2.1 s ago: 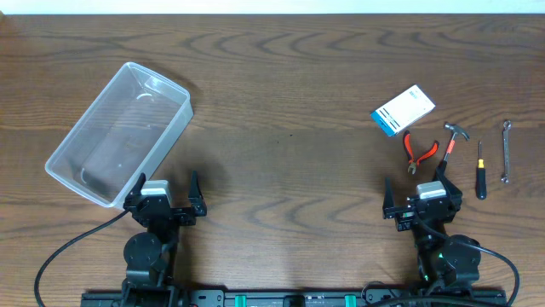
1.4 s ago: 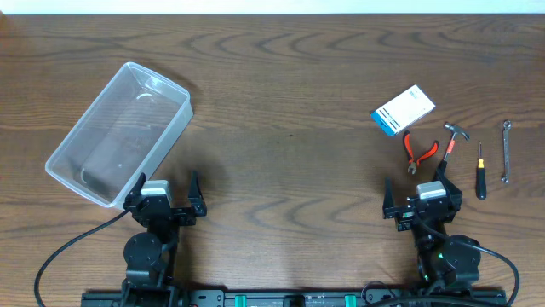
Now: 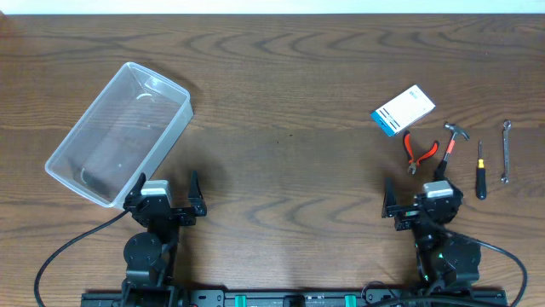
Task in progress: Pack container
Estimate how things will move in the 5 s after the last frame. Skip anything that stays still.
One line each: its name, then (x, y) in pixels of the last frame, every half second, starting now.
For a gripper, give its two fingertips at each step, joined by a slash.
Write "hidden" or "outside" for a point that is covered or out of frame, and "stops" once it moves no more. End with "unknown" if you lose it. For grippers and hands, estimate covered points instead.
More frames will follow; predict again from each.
clear plastic container: (119, 134) (119, 134) (119, 134) (119, 134) (119, 134) (142, 132) (179, 128) (236, 132) (254, 137) stops
robot's left gripper: (149, 175)/(193, 172) (145, 168)/(189, 161) (134, 166)/(186, 155) (103, 102)/(153, 82) (114, 108)/(148, 91) (159, 117)/(181, 104) (226, 120)/(251, 114) (289, 150)/(315, 154) (241, 120)/(274, 122) (94, 104)/(141, 84) (118, 159)/(150, 142)
robot's right gripper: (386, 177)/(432, 171) (379, 164)/(421, 154) (365, 148)/(404, 141) (369, 135)/(394, 128) (376, 139)/(399, 134) (377, 141)/(400, 136) (377, 141)/(400, 136) (377, 141)/(400, 136) (374, 141)/(402, 135) (378, 143)/(407, 137) (378, 143)/(407, 136)

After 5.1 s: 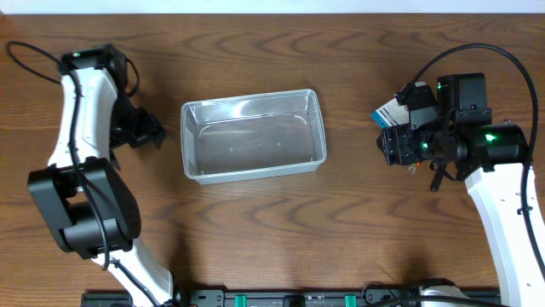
clear plastic container: (254, 136) (271, 133) (284, 130) stops
robot's left gripper: (126, 164)/(158, 148) (169, 160)/(199, 146) (169, 147)/(206, 132) (108, 113)/(153, 89) (105, 149)/(153, 123) (106, 151)/(154, 126) (106, 151)/(154, 126) (106, 151)/(154, 126) (106, 155)/(155, 130) stops
robot's right gripper: (378, 143)/(407, 136) (378, 143)/(407, 136) (373, 146)/(411, 138) (420, 64)/(462, 83) (414, 73)/(448, 98) (401, 59)/(435, 80) (394, 90)/(424, 112) (404, 104)/(435, 125) (390, 91)/(422, 110) (394, 96)/(425, 116) (391, 101)/(422, 121)

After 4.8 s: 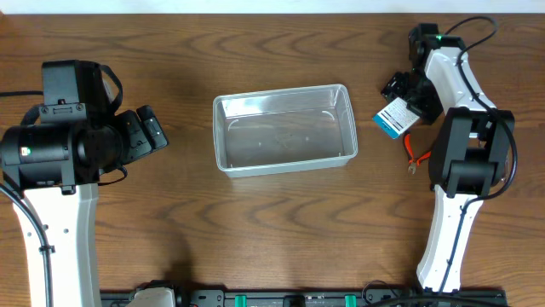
white and blue box: (404, 113) (403, 112) (403, 108) (404, 101) (404, 95) (373, 60) (307, 105) (297, 136) (296, 142) (297, 148) (297, 148)
robot's right gripper: (393, 102)/(424, 122) (391, 101)/(420, 121) (393, 103)/(417, 119) (394, 104)/(416, 119) (394, 98)/(418, 112) (345, 62)/(376, 54) (298, 119)/(305, 89) (293, 151)/(293, 126) (291, 158)/(294, 125) (338, 57)/(384, 28) (397, 98)/(440, 104)

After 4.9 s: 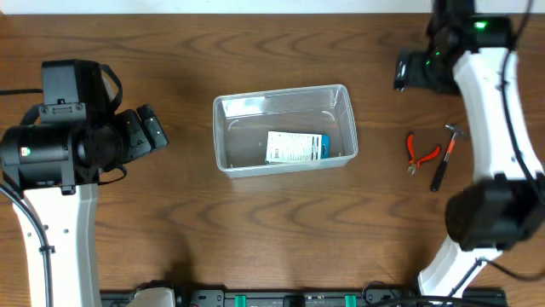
red-handled pliers: (421, 153) (421, 153) (421, 153) (421, 153) (421, 153) (417, 154) (418, 154) (419, 155) (418, 148) (416, 138) (365, 129)
robot's right gripper: (401, 85)/(447, 90) (388, 125)/(428, 132) (384, 142)/(422, 148) (382, 141)/(419, 148) (381, 141)/(414, 147) (385, 142)/(410, 147) (396, 147)/(422, 153) (402, 151)/(418, 154) (406, 152)/(410, 153) (405, 149)/(408, 150) (340, 82)/(342, 80)

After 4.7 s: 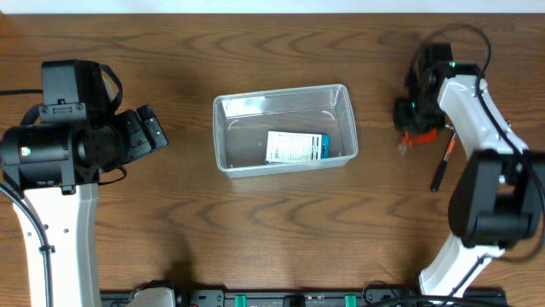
red-handled pliers: (416, 135) (331, 125) (281, 128) (280, 143) stops
small claw hammer: (448, 155) (448, 155) (448, 155) (448, 155) (448, 155) (448, 155) (448, 155) (448, 155) (447, 156) (446, 157) (424, 135)
robot's right gripper: (401, 124)/(404, 124) (294, 106)/(295, 103) (282, 142)/(282, 139) (278, 154)/(284, 124) (412, 80)/(460, 88) (441, 118)/(480, 136) (440, 130)/(477, 148) (433, 133)/(469, 149) (435, 134)/(464, 147) (445, 141)/(452, 145) (442, 140)/(444, 141)

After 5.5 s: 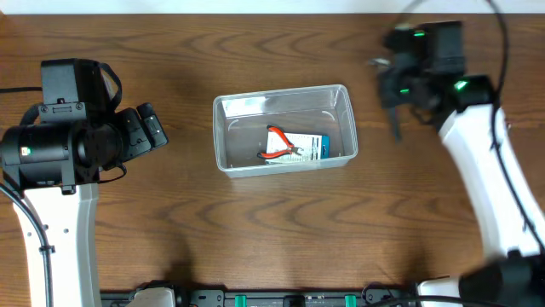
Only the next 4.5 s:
small claw hammer: (390, 98) (302, 120) (298, 146) (297, 149) stops
robot's right gripper: (375, 78)/(376, 77) (284, 121)/(284, 119) (276, 158)/(279, 126) (346, 100)/(385, 73) (465, 129)/(512, 141) (465, 157)/(508, 169) (457, 168)/(497, 180) (455, 172)/(489, 182) (463, 175)/(481, 180) (466, 175)/(478, 179)

